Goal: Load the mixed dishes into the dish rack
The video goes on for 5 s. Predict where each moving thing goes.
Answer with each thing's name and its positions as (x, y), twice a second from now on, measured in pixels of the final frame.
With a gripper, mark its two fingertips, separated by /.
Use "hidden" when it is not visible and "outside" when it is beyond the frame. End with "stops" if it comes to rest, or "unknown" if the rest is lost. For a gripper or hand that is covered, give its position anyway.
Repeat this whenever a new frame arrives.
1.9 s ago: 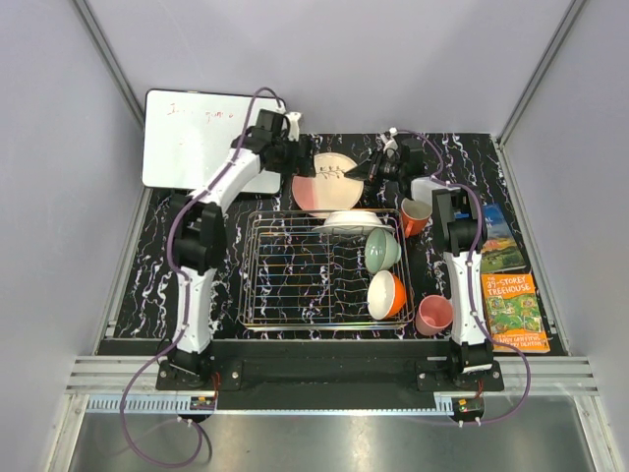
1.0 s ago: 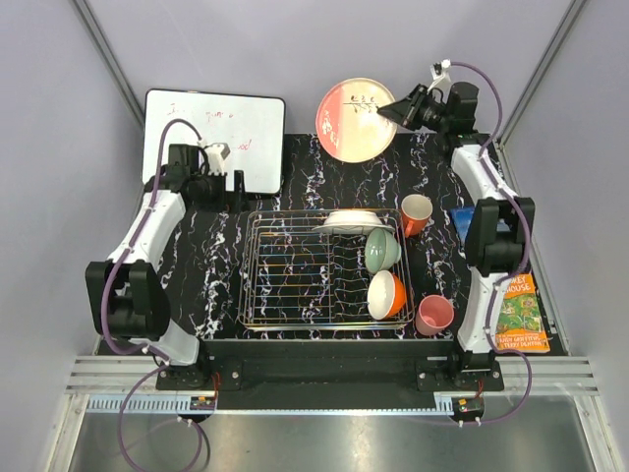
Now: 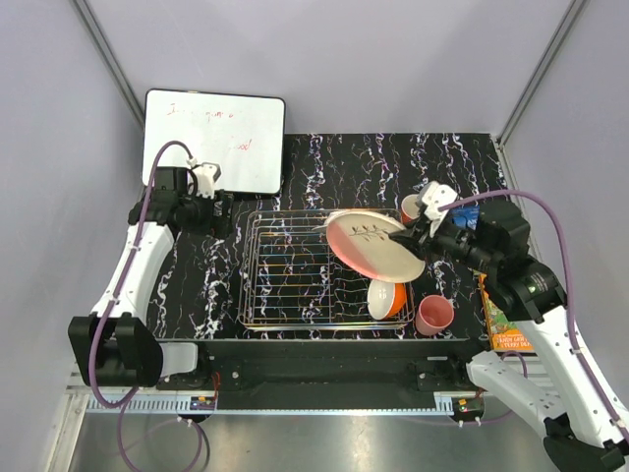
pink and cream plate: (374, 247) (370, 254) (358, 256) (347, 256) (344, 259) (343, 261) (342, 269) (342, 264) (342, 270) stops
robot's right gripper: (392, 231)/(394, 228) (376, 242)/(378, 238) (359, 247)/(359, 243) (346, 246)/(346, 241) (342, 252)/(342, 249) (341, 255)/(342, 251) (352, 269)/(367, 233) (367, 261)/(390, 228) (372, 254)/(401, 224) (426, 176)/(464, 181) (420, 190)/(449, 199)

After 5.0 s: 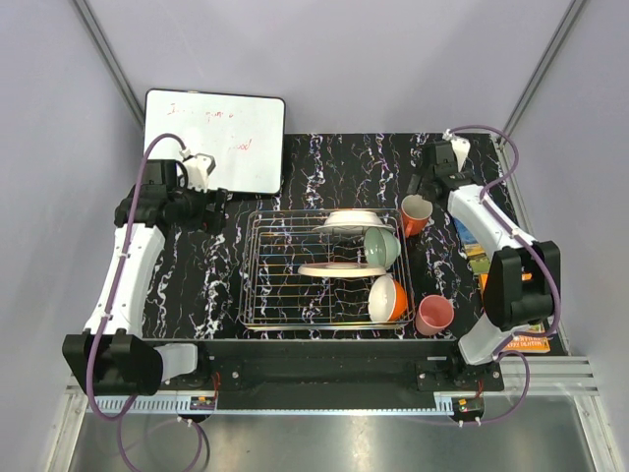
orange mug: (416, 214) (416, 214) (417, 214) (422, 197) (422, 159) (379, 173) (341, 182) (323, 183) (313, 186) (303, 186) (294, 184)
robot's left gripper: (192, 215)/(225, 224) (191, 218)/(224, 226) (188, 216)/(221, 225) (176, 171)/(215, 188) (241, 181)/(263, 192) (277, 180)/(280, 182) (290, 176)/(293, 182) (296, 178)/(299, 185) stops
robot's right gripper: (420, 190)/(449, 199) (426, 210)/(440, 215) (427, 219)/(429, 220) (439, 204)/(442, 205) (424, 157)/(425, 159) (367, 170)/(366, 171) (330, 182)/(329, 183) (316, 181)/(315, 182) (307, 183)/(306, 184) (289, 189)/(288, 191) (288, 182)/(287, 184)

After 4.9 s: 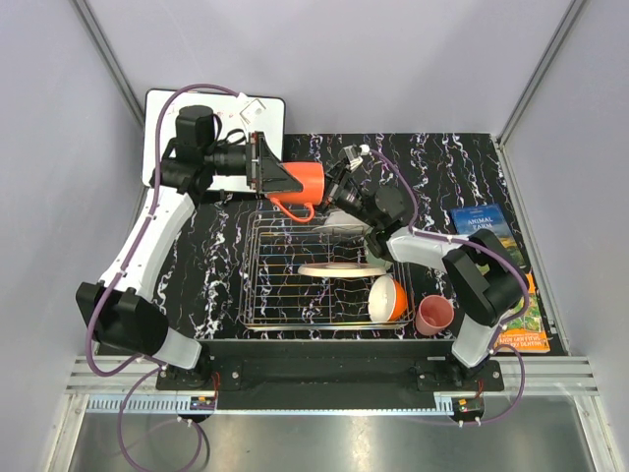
orange mug: (297, 185) (284, 182) (274, 185) (270, 209) (273, 236) (277, 247) stops
robot's left gripper: (299, 179)/(303, 185) (296, 178)/(300, 183) (275, 177)/(277, 179) (262, 209)/(281, 219) (262, 230)/(282, 245) (269, 237)/(288, 253) (269, 238)/(288, 254) (268, 236)/(290, 255) (269, 224)/(292, 245) (270, 217)/(292, 239) (246, 177)/(275, 201)
robot's right gripper: (288, 184)/(287, 185) (289, 183)/(288, 185) (316, 169)/(314, 185) (399, 153)/(420, 162) (440, 197)/(472, 209) (433, 256)/(466, 275) (414, 284)/(439, 304) (415, 287)/(439, 310) (415, 286)/(437, 307) (418, 289)/(440, 310) (425, 291)/(433, 299)

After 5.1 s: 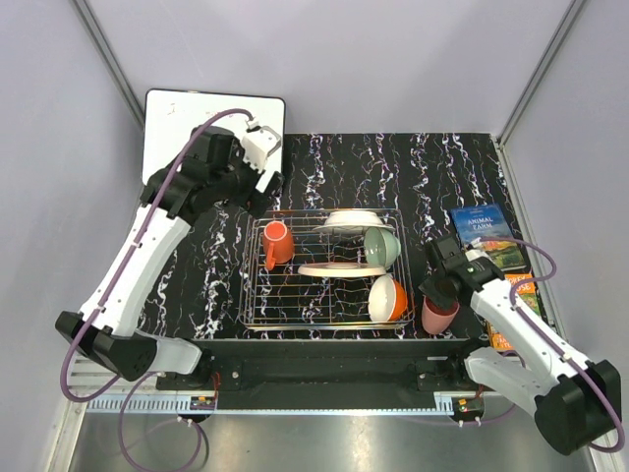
pink cup: (439, 313) (440, 287) (408, 237) (352, 195) (345, 190) (338, 187) (320, 190) (311, 198) (274, 236) (259, 273) (262, 285)
robot's left gripper: (243, 177)/(272, 201) (254, 185)/(282, 205) (279, 176)/(296, 187) (303, 177)/(304, 176) (311, 179)/(309, 178) (319, 188)/(318, 186) (323, 193)/(325, 190) (311, 192)/(315, 192) (260, 228)/(271, 242) (249, 270)/(259, 286) (255, 278)/(266, 294)
robot's right gripper: (426, 293)/(431, 299) (435, 273)/(435, 273) (419, 214)/(419, 214) (365, 189)/(365, 189) (357, 185)/(357, 185) (351, 182)/(351, 182) (333, 184)/(333, 184) (333, 186)/(332, 189) (369, 190)/(374, 194) (377, 196)/(386, 204) (382, 202)/(392, 211)

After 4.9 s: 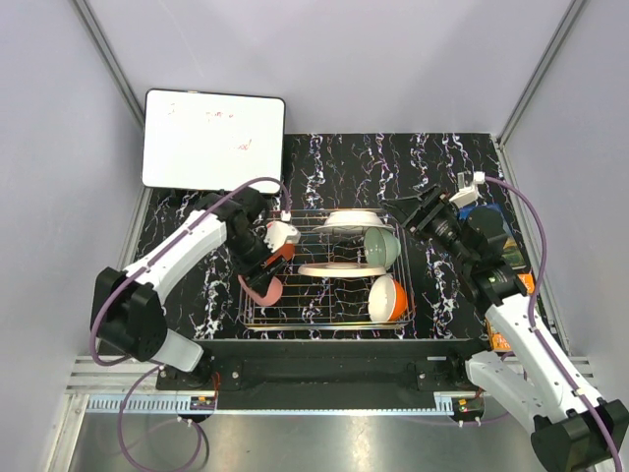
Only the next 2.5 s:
robot's left gripper: (254, 277)/(265, 294) (258, 275)/(272, 292) (263, 278)/(277, 295) (261, 270)/(280, 294) (250, 246)/(271, 273) (200, 212)/(232, 230)
robot's right gripper: (381, 201)/(392, 210) (386, 203)/(397, 212) (387, 204)/(400, 215) (387, 207)/(404, 220) (389, 209)/(413, 224) (403, 213)/(432, 228)

